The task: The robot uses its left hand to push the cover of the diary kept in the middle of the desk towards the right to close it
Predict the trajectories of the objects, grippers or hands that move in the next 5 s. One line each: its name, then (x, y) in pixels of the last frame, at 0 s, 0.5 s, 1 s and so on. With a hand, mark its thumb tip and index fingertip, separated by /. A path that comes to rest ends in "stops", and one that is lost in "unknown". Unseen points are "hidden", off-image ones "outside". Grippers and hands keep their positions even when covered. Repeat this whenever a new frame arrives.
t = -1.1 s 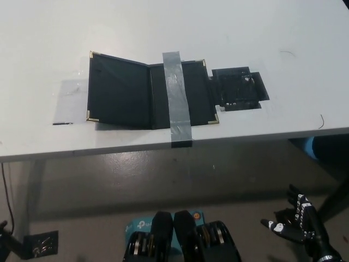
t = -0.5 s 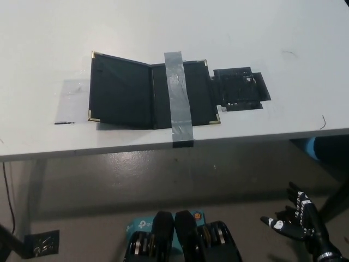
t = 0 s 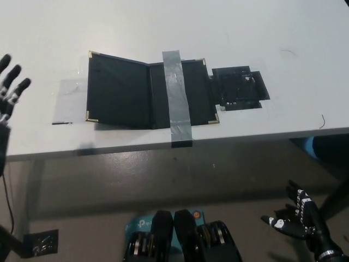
black diary with gold corners: (152, 93) (152, 93) (152, 93) (152, 93) (152, 93) (152, 93) (153, 92) (167, 88) (187, 85) (188, 91) (189, 92)
left robot hand: (0, 68)/(8, 56) (0, 59)/(28, 54) (4, 71)/(40, 73) (13, 85)/(44, 92) (31, 94)/(58, 101) (55, 95)/(85, 99) (62, 99)/(92, 104) (125, 103)/(129, 95) (184, 99)/(162, 93) (203, 127)/(178, 104) (205, 148)/(183, 112)
right robot hand: (262, 217)/(290, 181) (261, 214)/(289, 177) (261, 212)/(288, 175) (259, 208)/(286, 171) (257, 206)/(283, 168) (254, 203)/(280, 164) (252, 202)/(277, 162) (250, 201)/(275, 160) (245, 203)/(268, 161) (238, 207)/(259, 165) (232, 209)/(252, 166)

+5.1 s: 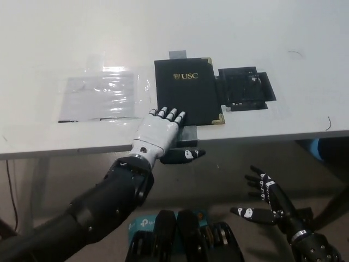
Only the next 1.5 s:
left robot hand: (204, 152)/(184, 113) (197, 94)/(172, 56) (133, 84)/(120, 64) (37, 162)/(39, 152)

